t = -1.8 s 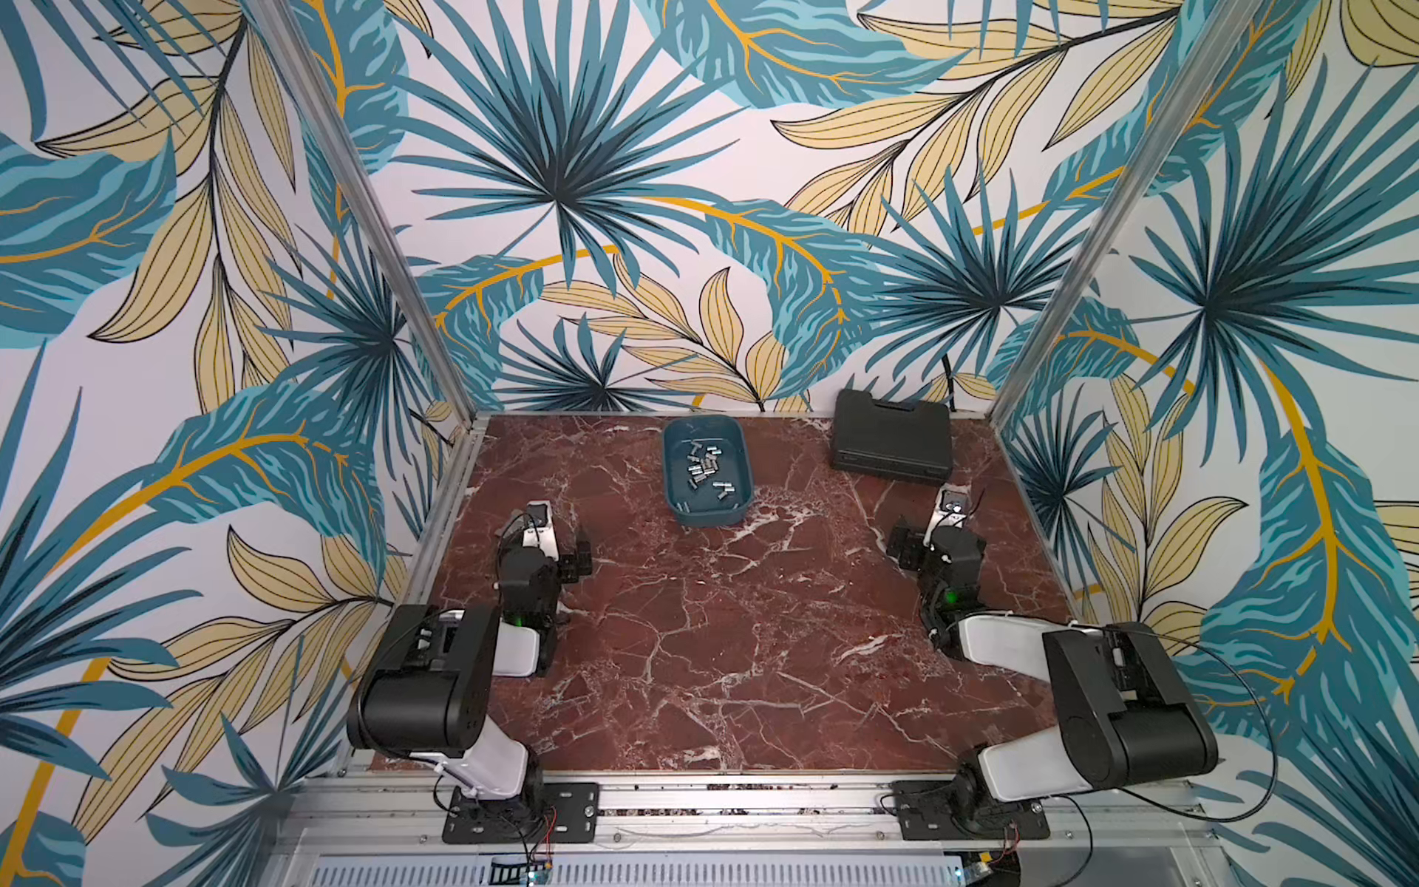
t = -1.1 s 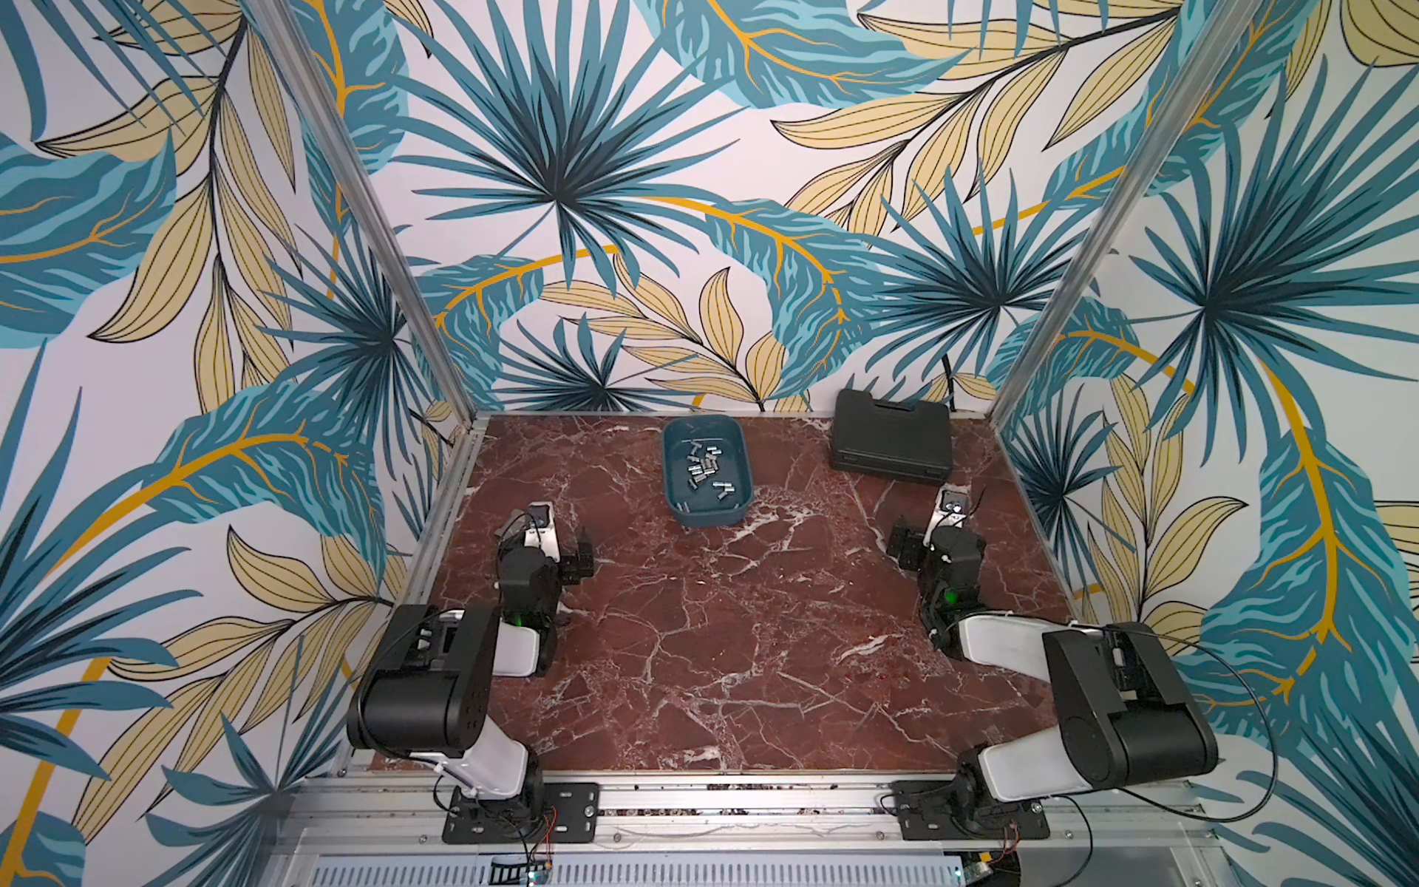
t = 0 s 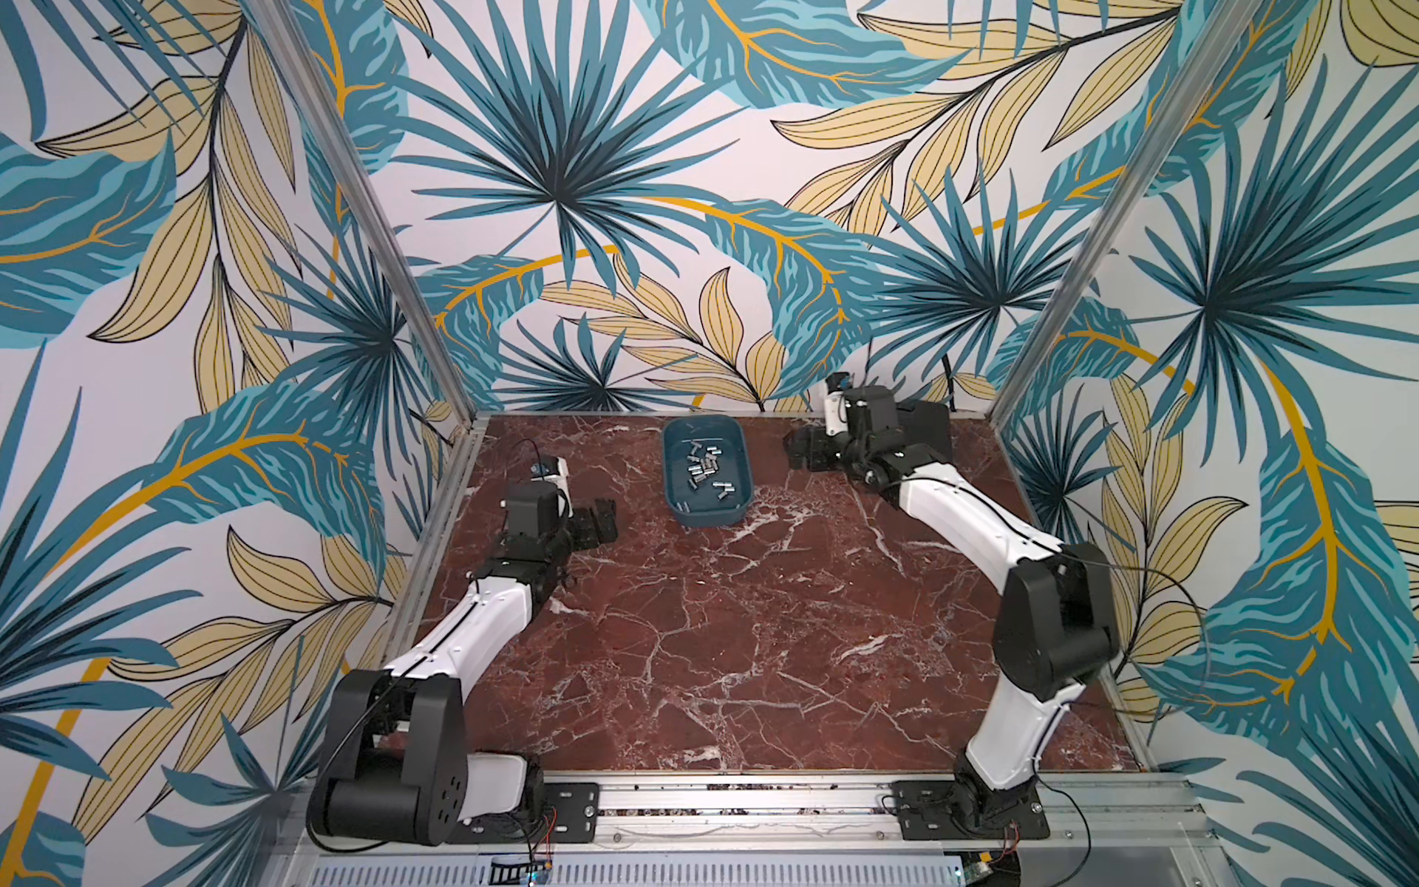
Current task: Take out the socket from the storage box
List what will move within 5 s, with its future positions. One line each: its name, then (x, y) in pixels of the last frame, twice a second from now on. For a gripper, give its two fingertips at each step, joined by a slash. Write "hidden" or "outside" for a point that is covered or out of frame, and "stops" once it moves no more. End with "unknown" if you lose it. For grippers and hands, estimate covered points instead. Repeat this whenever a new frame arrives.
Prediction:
teal storage box: (707, 470) (707, 470) (709, 471) (728, 488) (752, 536) (752, 575) stops
small metal socket: (694, 450) (694, 450) (695, 451) (710, 467) (730, 513) (723, 555) stops
small metal socket: (707, 455) (707, 455) (709, 456) (725, 471) (748, 516) (754, 561) stops
small metal socket: (694, 468) (694, 468) (696, 469) (714, 483) (735, 526) (732, 565) (733, 575) stops
small metal socket: (709, 466) (709, 466) (712, 467) (730, 483) (756, 530) (760, 575) stops
left gripper: (610, 514)/(612, 537) (649, 537)/(650, 558) (673, 552)/(672, 573) (678, 556)/(675, 578) (677, 554)/(675, 577) (678, 554)/(676, 577) (677, 556)/(675, 577) (676, 554)/(674, 574) stops
right gripper: (789, 443)/(792, 466) (761, 447)/(764, 467) (748, 459)/(754, 475) (764, 494)/(771, 505) (789, 554)/(796, 565) (793, 601)/(802, 612) (786, 606)/(794, 619) (780, 586)/(787, 602) (758, 556)/(765, 573) (735, 544)/(741, 558) (721, 543)/(727, 556)

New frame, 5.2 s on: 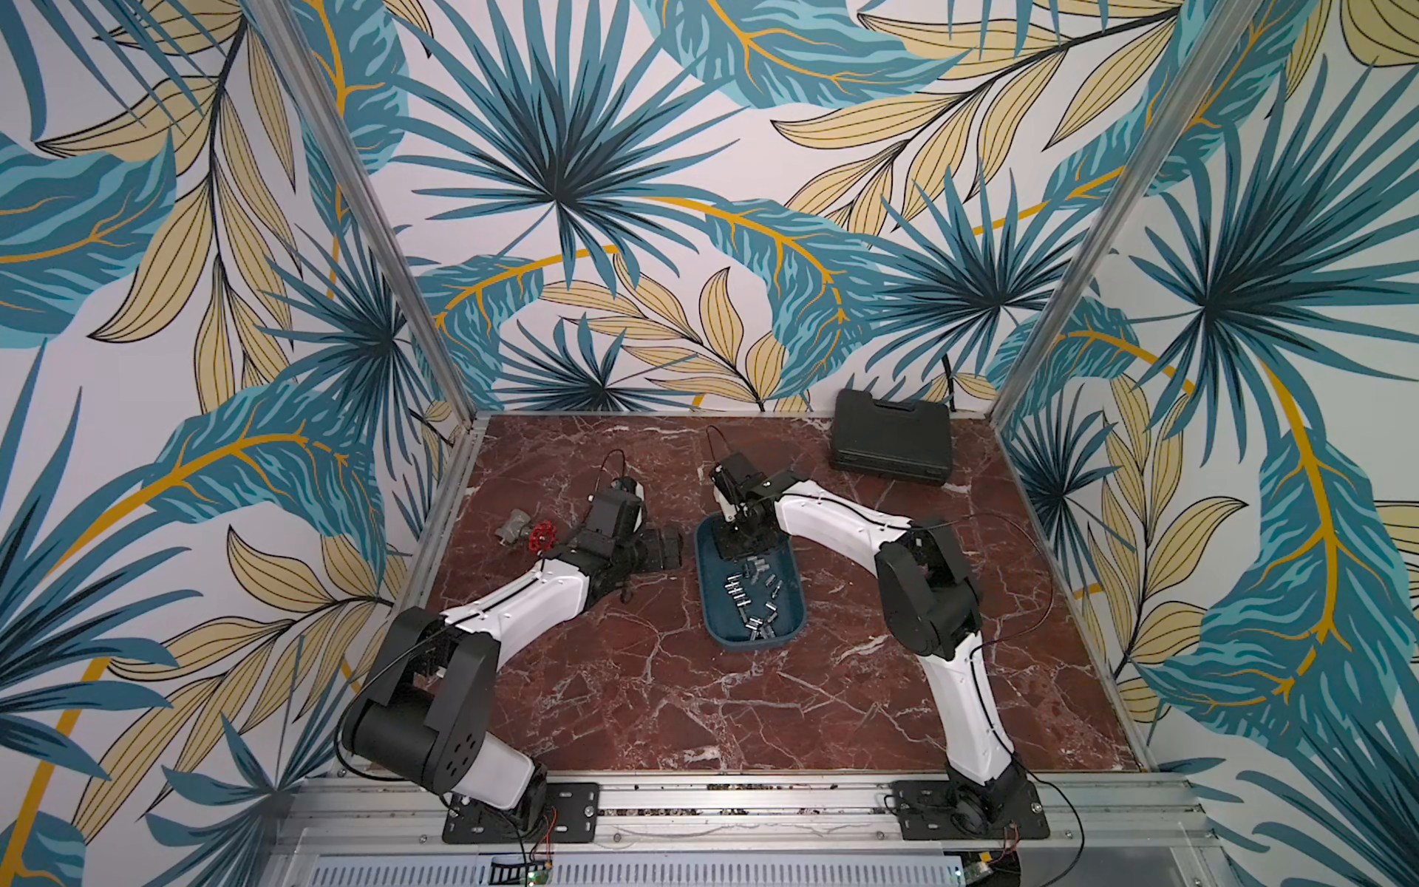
small metal socket: (727, 557) (727, 557) (730, 552) (787, 508) (814, 526) (814, 543) stops
left gripper: (674, 543)/(674, 565) (674, 546)/(674, 568) (676, 550)/(676, 572) (692, 546)/(689, 565) (698, 543)/(696, 565) (692, 532)/(689, 552) (689, 534)/(687, 554) (701, 538)/(697, 557) (730, 546)/(722, 563) (758, 554)/(747, 570) (763, 562)/(752, 576)
right gripper: (721, 546)/(727, 559) (723, 552)/(730, 561) (727, 548)/(732, 557) (785, 503)/(787, 512) (812, 521)/(814, 530) (812, 539)/(814, 548) (813, 542)/(816, 553) (815, 536)/(819, 550) (824, 524)/(828, 539) (834, 512)/(836, 528) (837, 517)/(839, 533)

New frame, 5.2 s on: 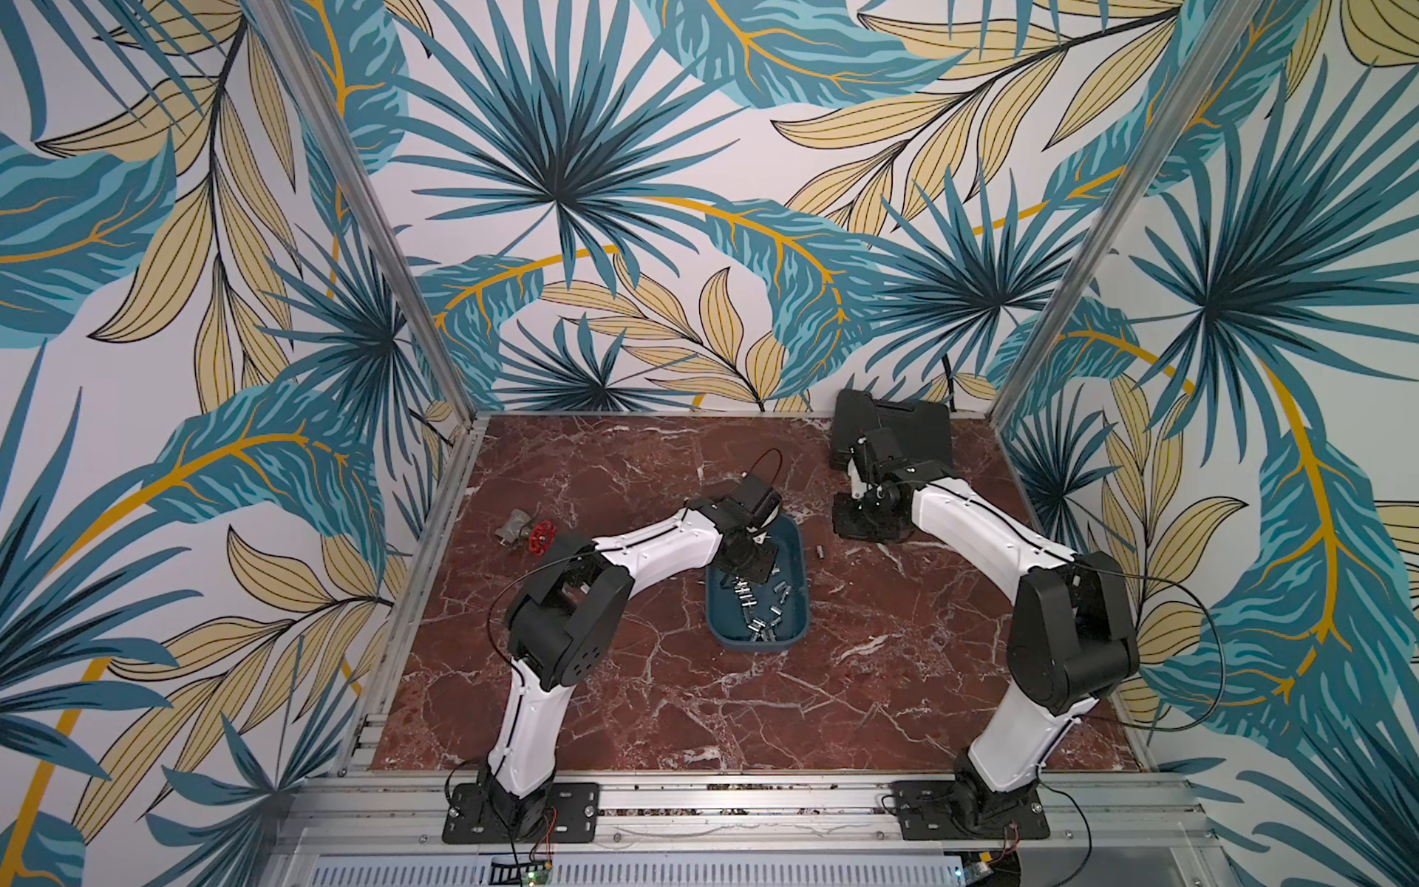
small metal socket: (756, 568) (756, 568) (753, 554) (749, 541) (711, 550) (680, 557) stops
left gripper: (765, 565)/(754, 579) (760, 568)/(754, 574) (757, 553)/(751, 560) (754, 539)/(747, 546) (714, 546)/(710, 553) (683, 553)/(680, 559) stops

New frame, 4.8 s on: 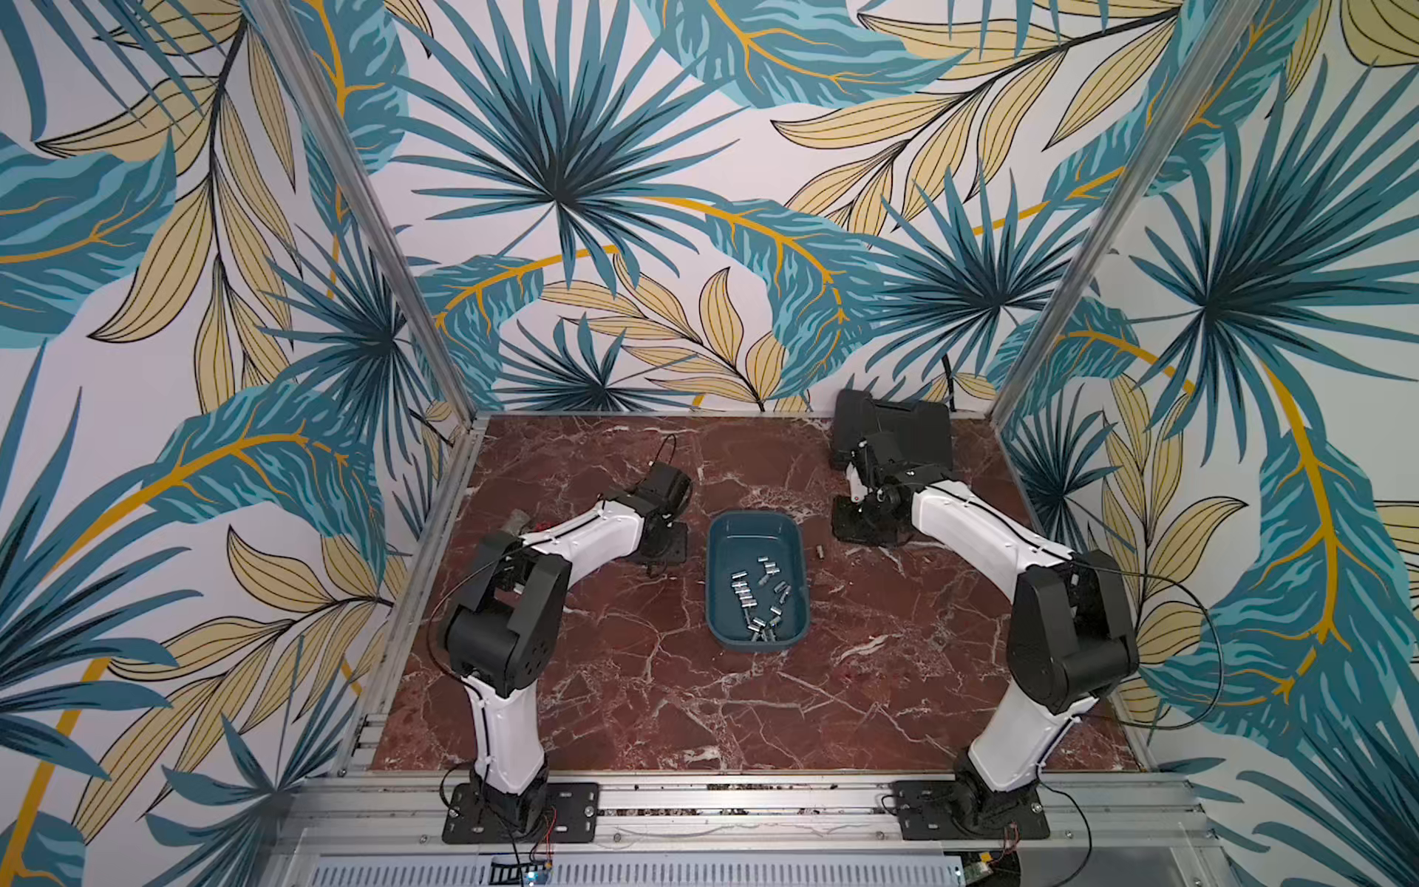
right gripper: (838, 521)/(840, 537) (838, 521)/(840, 537) (823, 521)/(826, 537) (806, 521)/(810, 537) (776, 536)/(783, 550) (749, 553)/(758, 566) (748, 554)/(757, 567) (744, 557)/(753, 571) (737, 566)/(749, 579) stops

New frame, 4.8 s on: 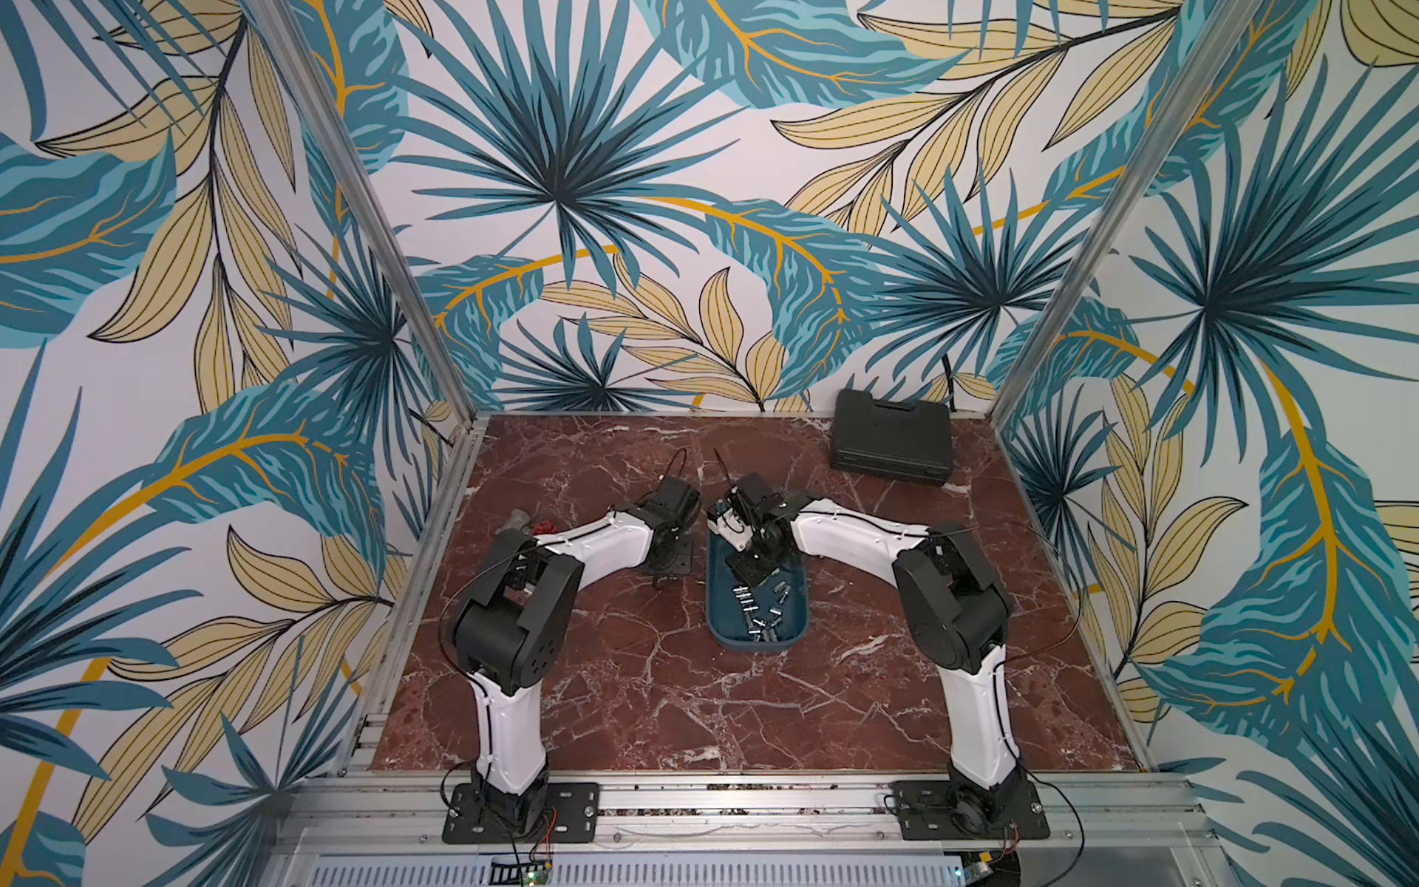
small metal socket: (741, 577) (742, 574) (765, 541) (840, 541) stops
small metal socket: (763, 579) (763, 579) (763, 579) (763, 579) (763, 579) (763, 579) (763, 579) (763, 579) (763, 579) (758, 575) (687, 527)
left gripper: (687, 563)/(683, 574) (687, 563)/(683, 574) (689, 562)/(684, 573) (706, 536)/(700, 549) (736, 547)/(730, 562) (749, 554)/(740, 569) (761, 563)/(751, 579) (769, 572)/(759, 586) (769, 577)/(760, 587) (762, 573)/(755, 580) (689, 522)/(687, 531)
right gripper: (738, 572)/(745, 581) (740, 570)/(746, 579) (761, 537)/(768, 546) (838, 537)/(840, 546) (838, 545)/(841, 554) (836, 543)/(840, 554) (843, 526)/(847, 539) stops

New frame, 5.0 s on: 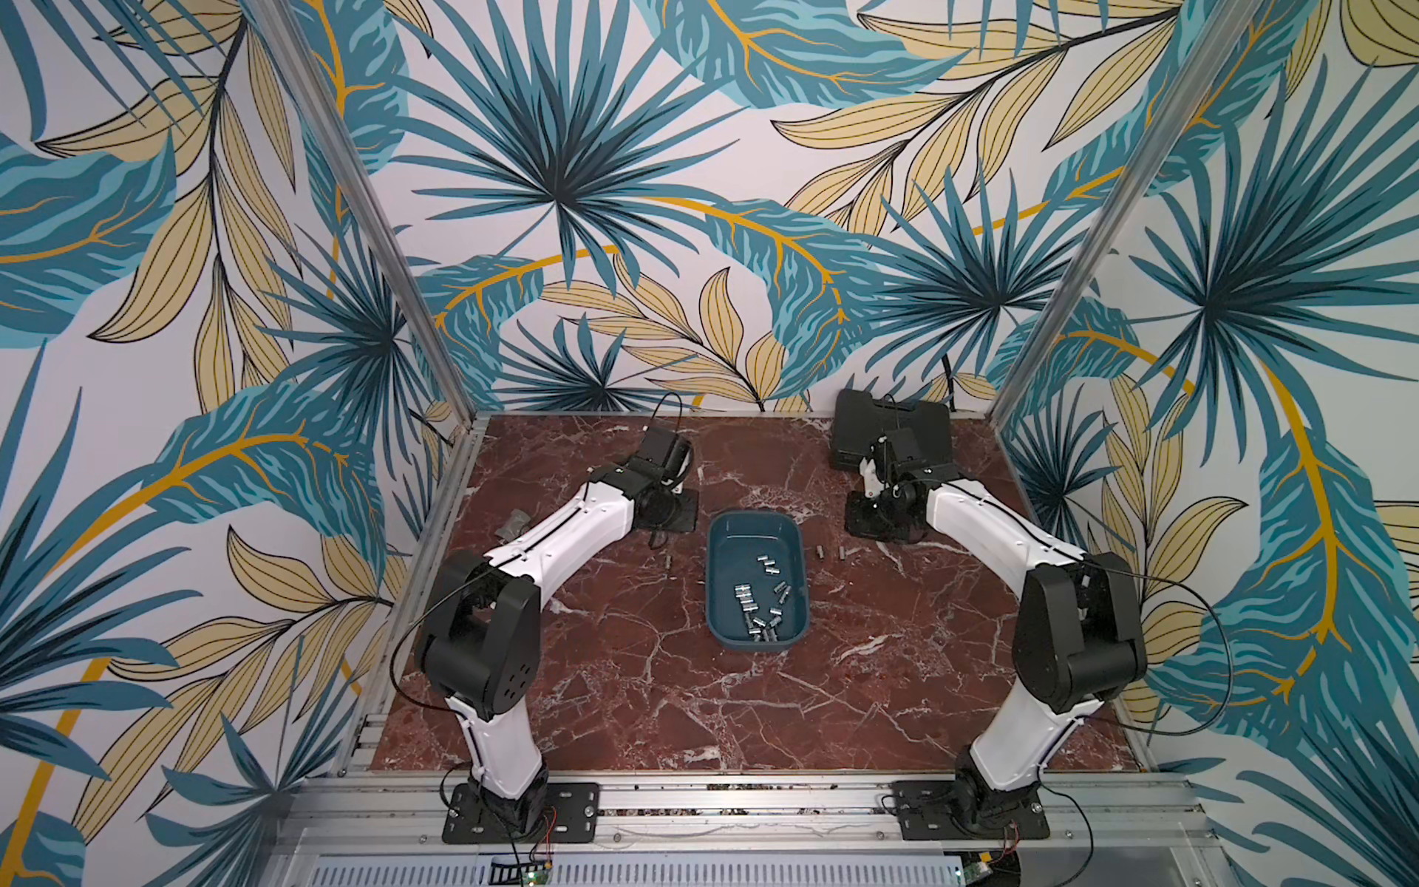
small metal socket: (687, 526) (675, 545) (665, 561) stops
left gripper: (689, 521)/(687, 530) (677, 541)/(675, 550) (667, 557)/(665, 565) (667, 557)/(665, 565) (665, 557)/(663, 565) (665, 551)/(663, 564) (665, 550)/(663, 563) (665, 550)/(663, 563) (662, 543)/(659, 558) (655, 553)/(653, 569) (654, 557)/(652, 572)
right gripper: (849, 517)/(851, 532) (849, 518)/(851, 533) (849, 519)/(851, 534) (849, 519)/(851, 534) (849, 519)/(851, 534) (849, 519)/(851, 534) (849, 519)/(851, 534) (847, 519)/(850, 534) (804, 526)/(808, 542) (764, 538)/(772, 554) (752, 545)/(761, 559)

